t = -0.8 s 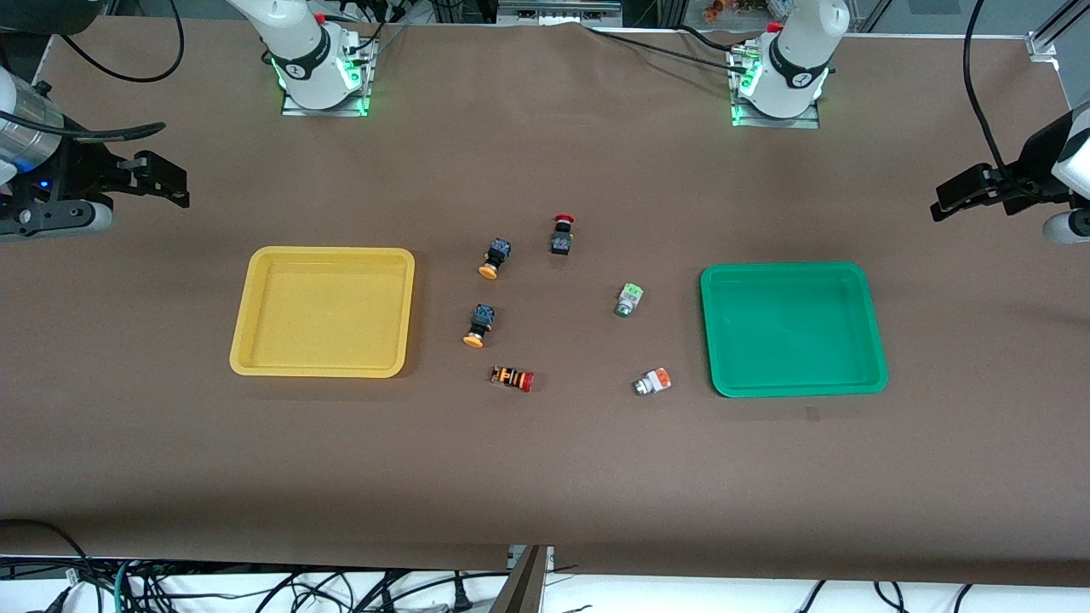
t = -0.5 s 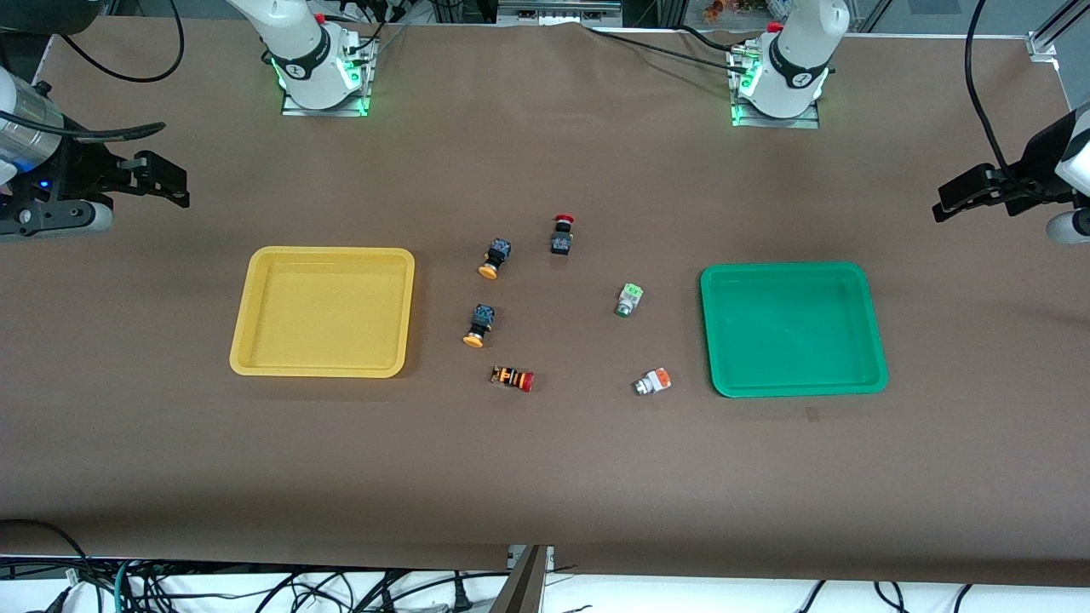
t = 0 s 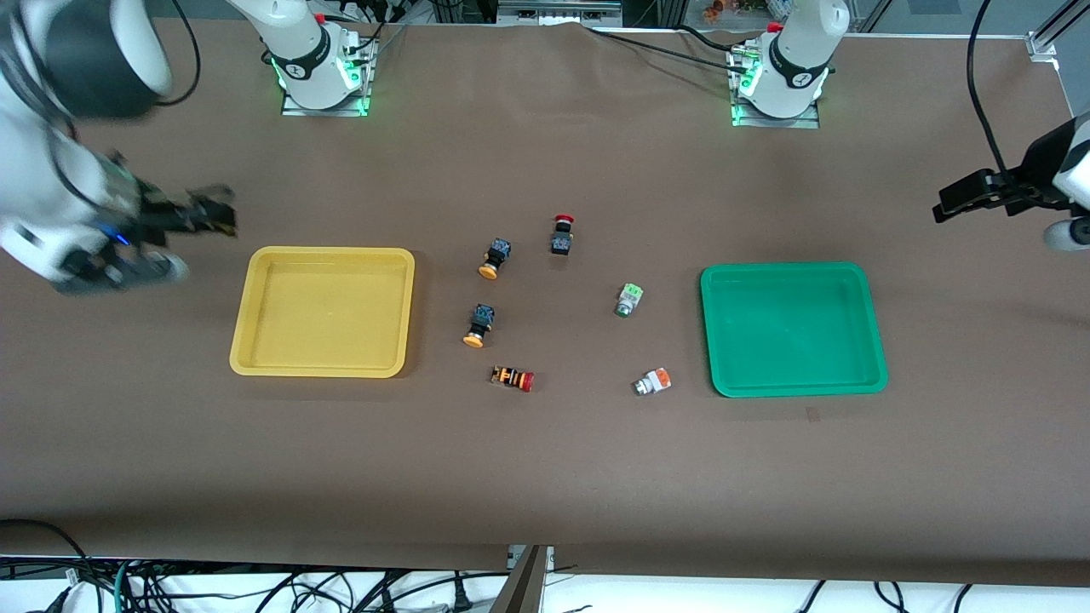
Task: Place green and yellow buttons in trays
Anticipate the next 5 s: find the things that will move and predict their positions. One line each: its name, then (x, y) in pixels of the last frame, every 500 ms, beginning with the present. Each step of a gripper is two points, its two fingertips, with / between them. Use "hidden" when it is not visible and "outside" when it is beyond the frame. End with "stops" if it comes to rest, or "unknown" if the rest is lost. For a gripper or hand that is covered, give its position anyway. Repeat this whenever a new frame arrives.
yellow push button with black body: (479, 325) (479, 325) (479, 325) (479, 325) (465, 330) (354, 325) (306, 320) (298, 317) (291, 314) stops
yellow push button with black body: (494, 259) (494, 259) (494, 259) (494, 259) (494, 259) (494, 259) (494, 259) (494, 259) (494, 259) hidden (441, 271)
white button with orange block: (652, 381) (652, 381) (652, 381) hidden hidden hidden hidden hidden (787, 358) stops
robot's left gripper: (935, 216)/(1001, 209) (782, 270)/(840, 273) (692, 337)/(743, 355) (661, 361)/(697, 395) (655, 368)/(687, 403) (649, 363)/(677, 395) (661, 381)/(675, 396) (756, 373)/(773, 387) (795, 343)/(815, 363) (753, 332)/(801, 357) (654, 296)/(699, 314)
robot's right gripper: (168, 241)/(231, 232) (311, 306)/(362, 305) (435, 320)/(479, 326) (456, 327)/(497, 334) (466, 332)/(484, 334) (342, 335)/(362, 334) (279, 320)/(298, 319) (309, 306)/(353, 303) (440, 271)/(483, 278) (484, 259)/(521, 267) (465, 275)/(480, 277)

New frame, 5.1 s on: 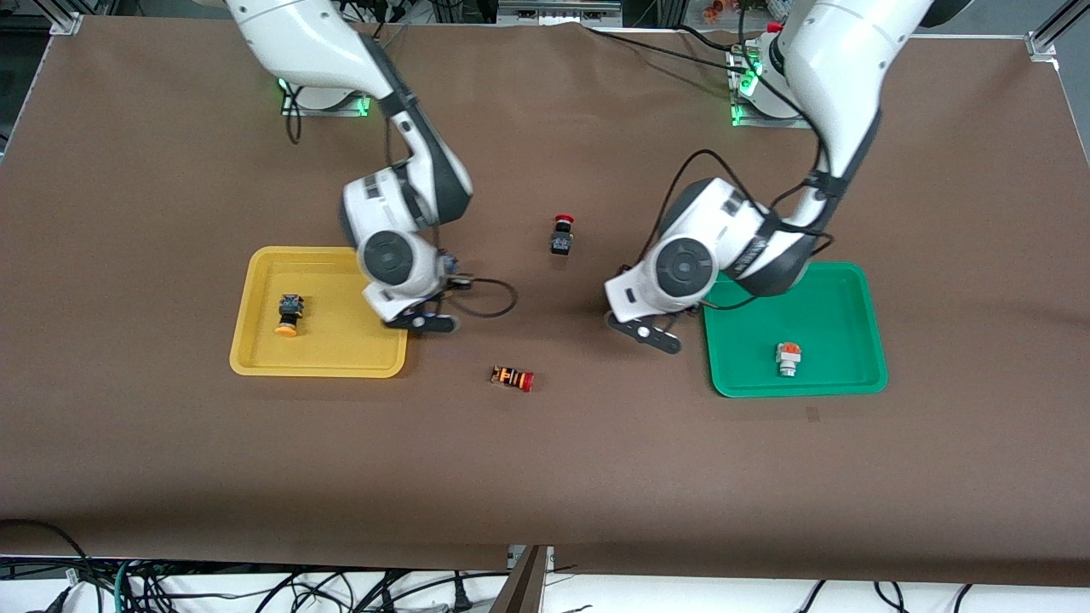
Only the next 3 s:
yellow push button with black body: (441, 271) (358, 296) (358, 300) stops
robot's left gripper: (634, 285)/(677, 304) (610, 291)/(649, 310) (621, 293)/(641, 303) (690, 300)/(710, 306) (782, 291)/(802, 294) (793, 299)/(825, 300) (864, 292)/(919, 289)
robot's right gripper: (434, 285)/(449, 286) (346, 311)/(364, 310) (296, 323)/(346, 321) (203, 290)/(261, 287) (139, 216)/(205, 210) (119, 192)/(188, 187) (122, 196)/(190, 191)

